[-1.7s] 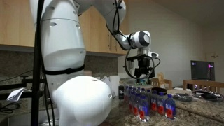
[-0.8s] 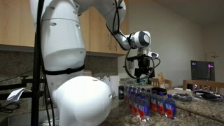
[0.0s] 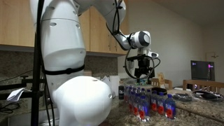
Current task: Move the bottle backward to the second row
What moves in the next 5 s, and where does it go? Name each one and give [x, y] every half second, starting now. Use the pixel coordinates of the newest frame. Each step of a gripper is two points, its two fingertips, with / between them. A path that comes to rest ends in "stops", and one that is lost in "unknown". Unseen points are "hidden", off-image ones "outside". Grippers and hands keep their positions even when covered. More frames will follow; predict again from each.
gripper: [149, 84]/[139, 83] [153, 79]/[142, 79] [182, 47]/[165, 54] [189, 55]/[171, 60] [183, 64]/[167, 67] [177, 78]/[162, 78] [175, 88]/[162, 84] [173, 91]/[161, 88] [174, 91]/[163, 89] [178, 95]/[167, 92] [177, 96]/[165, 94]

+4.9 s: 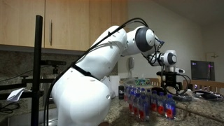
Fiji water bottle with blue cap: [170, 107] [170, 107] [170, 107] [170, 107] [170, 107] [170, 105] [169, 102] [168, 99] [171, 99] [178, 104] [181, 105]
gripper: [177, 96]/[166, 93] [175, 97]/[166, 95] [172, 98]/[168, 97] [172, 98]/[168, 97] [172, 98]/[168, 98] [172, 97]/[168, 96] [172, 93]/[168, 92] [170, 88]/[166, 87] [170, 88]/[166, 88] [179, 93]/[174, 92] [181, 93]/[176, 93]

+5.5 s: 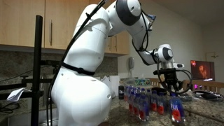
Fiji water bottle with blue cap: [177, 110] [173, 113] [166, 112] [158, 111] [151, 109] [155, 111] [157, 113] [157, 114] [155, 113] [151, 113] [149, 113]
gripper: [177, 96]/[172, 96] [173, 100]/[168, 100] [170, 95]/[165, 94] [163, 98]/[158, 97] [152, 100]/[149, 98] [158, 102]/[156, 100] [156, 102]/[154, 102] [157, 102]/[154, 102] [156, 102]/[152, 101] [152, 102]/[149, 101] [151, 102]/[147, 101]

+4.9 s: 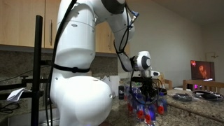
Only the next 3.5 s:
gripper: [151, 102]/[147, 101] [148, 102]/[145, 101] [148, 101]/[145, 100] [150, 101]/[146, 100] [152, 101]/[147, 100] [154, 97]/[145, 95] [147, 90]/[139, 87] [146, 91]/[138, 88]

